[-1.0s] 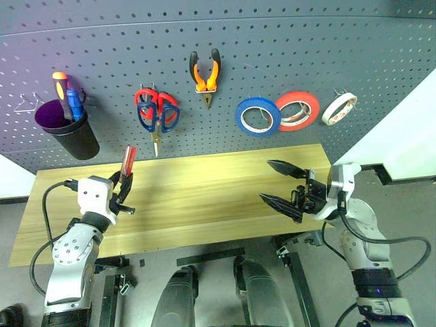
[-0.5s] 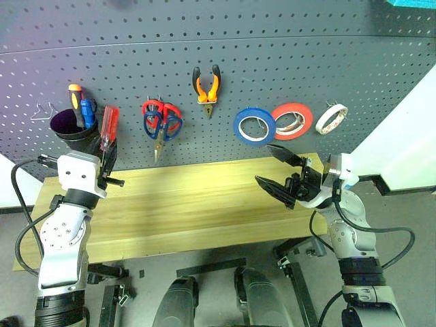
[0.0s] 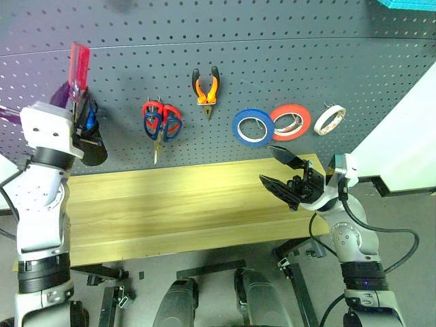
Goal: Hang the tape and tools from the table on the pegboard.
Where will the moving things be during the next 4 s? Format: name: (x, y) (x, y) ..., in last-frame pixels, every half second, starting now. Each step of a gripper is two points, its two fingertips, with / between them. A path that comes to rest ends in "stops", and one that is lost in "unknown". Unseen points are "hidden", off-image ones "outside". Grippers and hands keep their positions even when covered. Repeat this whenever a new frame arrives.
red-handled screwdriver: (77, 86) (74, 71) (70, 73) (70, 96) (71, 119) (82, 127) (88, 128) (88, 129) (91, 131)
left gripper: (71, 80)/(87, 88) (66, 64)/(83, 70) (60, 66)/(80, 71) (49, 82)/(79, 86) (38, 99)/(78, 101) (55, 88)/(101, 96) (112, 105)/(151, 121) (136, 156)/(167, 165) (126, 181)/(155, 183)
right gripper: (259, 175)/(268, 146) (261, 176)/(269, 147) (262, 176)/(271, 148) (263, 175)/(272, 148) (264, 174)/(273, 148) (264, 173)/(273, 147) (260, 160)/(276, 142) (263, 165)/(285, 157) (268, 183)/(293, 178)

